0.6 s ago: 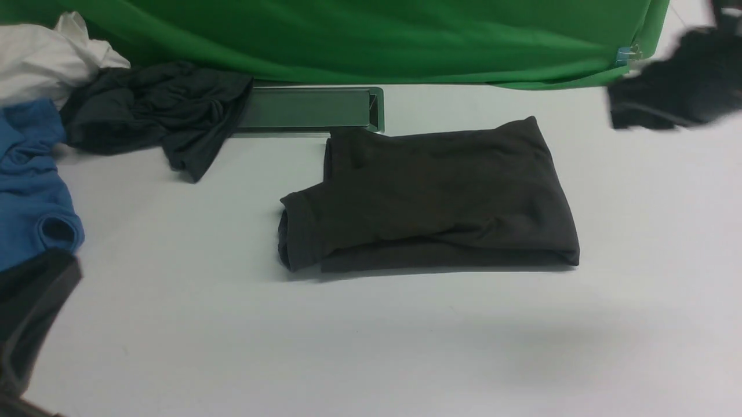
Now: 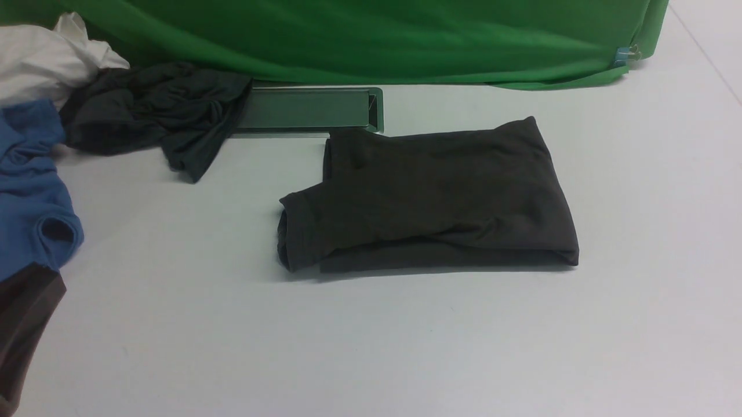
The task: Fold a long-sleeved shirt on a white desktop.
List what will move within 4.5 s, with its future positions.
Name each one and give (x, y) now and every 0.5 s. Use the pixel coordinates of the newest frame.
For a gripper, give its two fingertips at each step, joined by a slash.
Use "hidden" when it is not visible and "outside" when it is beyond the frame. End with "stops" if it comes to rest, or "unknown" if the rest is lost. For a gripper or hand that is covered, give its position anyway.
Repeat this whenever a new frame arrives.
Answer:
robot's left gripper: (40, 278)/(43, 279) (41, 279)/(44, 280) (39, 279)/(42, 280) (38, 279)/(41, 281) (37, 279)/(40, 281) (31, 276)/(34, 277) (24, 332)/(27, 332) (47, 350)/(50, 350) stops

